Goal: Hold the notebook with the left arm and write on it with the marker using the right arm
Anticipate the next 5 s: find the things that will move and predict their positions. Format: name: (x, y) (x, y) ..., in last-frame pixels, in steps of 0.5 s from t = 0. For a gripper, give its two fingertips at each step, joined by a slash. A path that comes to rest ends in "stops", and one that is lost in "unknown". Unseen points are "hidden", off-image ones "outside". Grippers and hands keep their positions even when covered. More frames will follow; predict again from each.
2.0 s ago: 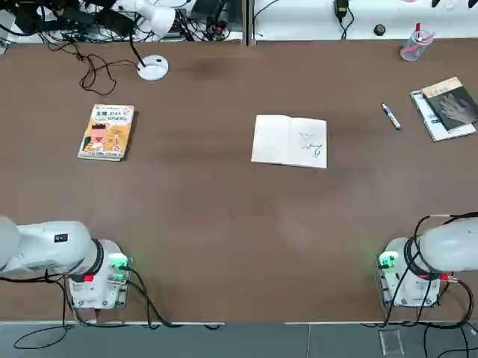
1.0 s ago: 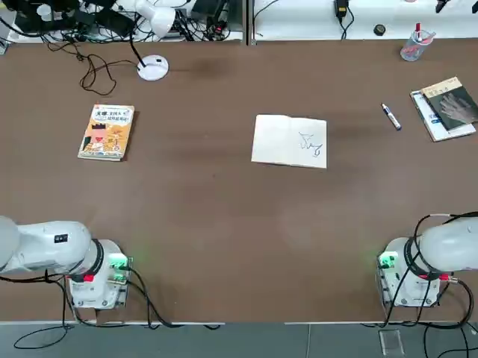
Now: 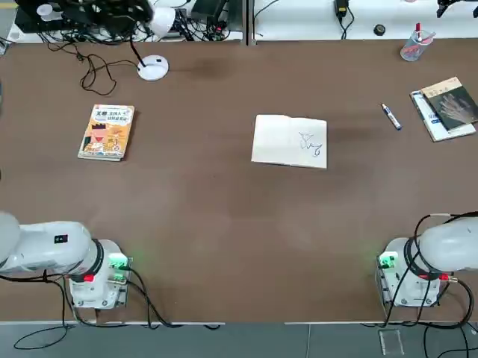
left gripper: (109, 41)/(143, 31) (151, 52)/(184, 45) (183, 67)/(216, 62) (202, 80)/(234, 77) (215, 91)/(245, 88) (222, 101)/(251, 98) (227, 107)/(255, 104) (233, 113)/(259, 111) (237, 119)/(263, 118) (239, 127)/(264, 127) (243, 133)/(267, 133)
right gripper: (438, 17)/(475, 17) (437, 18)/(473, 18) (436, 20)/(472, 20) (434, 24)/(469, 24) (431, 28)/(466, 28) (429, 31)/(464, 31) (428, 33)/(463, 32) (427, 34)/(462, 33) (427, 35)/(461, 34) (426, 36)/(460, 36) (425, 40)/(458, 38)

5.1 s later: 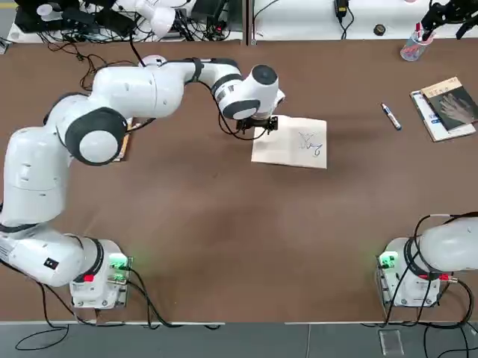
right gripper: (424, 40)/(458, 39) (426, 28)/(461, 28) (432, 13)/(468, 16) (432, 12)/(468, 15) (432, 13)/(468, 16) (432, 14)/(468, 17) (432, 14)/(467, 17) (430, 16)/(466, 19) (427, 31)/(459, 28) (425, 48)/(448, 40) (415, 69)/(428, 62)

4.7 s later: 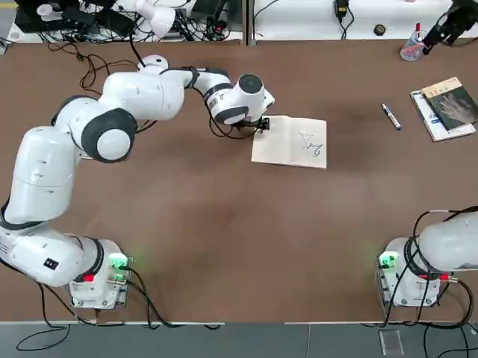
right gripper: (425, 54)/(442, 46) (409, 79)/(418, 73) (397, 102)/(400, 96) (393, 113)/(396, 107) (392, 121)/(395, 114) (391, 126)/(394, 118) (391, 128)/(394, 119) (390, 128)/(393, 119) (389, 128)/(393, 118) (388, 126)/(392, 117) (392, 124)/(395, 116)

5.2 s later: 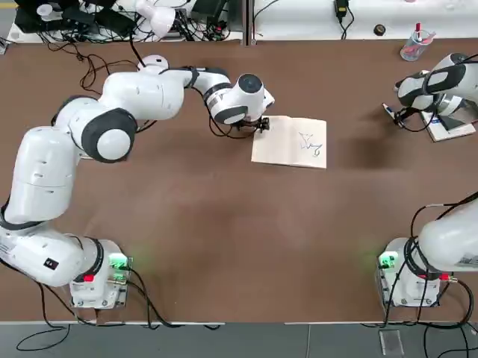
blue and white marker: (393, 116) (393, 115) (386, 113) (377, 109) (359, 106) (339, 105) (323, 106) (323, 115) (322, 124) (321, 130) (320, 132)
right gripper: (394, 122)/(397, 116) (394, 122)/(397, 115) (387, 119)/(389, 112) (377, 115)/(380, 110) (358, 109)/(363, 108) (338, 105)/(343, 107) (322, 103)/(326, 107) (321, 112)/(325, 117) (320, 121)/(324, 126) (319, 127)/(323, 133) (317, 128)/(321, 134)

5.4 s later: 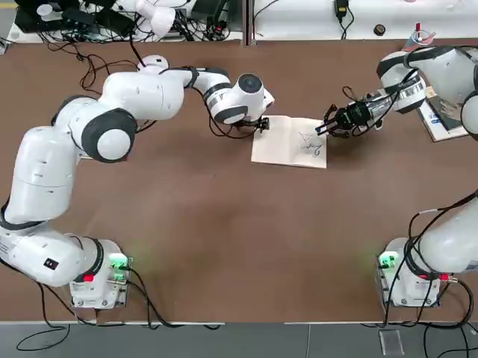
blue and white marker: (318, 133) (317, 133) (317, 133) (317, 136) (317, 136) (317, 137) (314, 139) (313, 140) (312, 140) (313, 138) (314, 136)

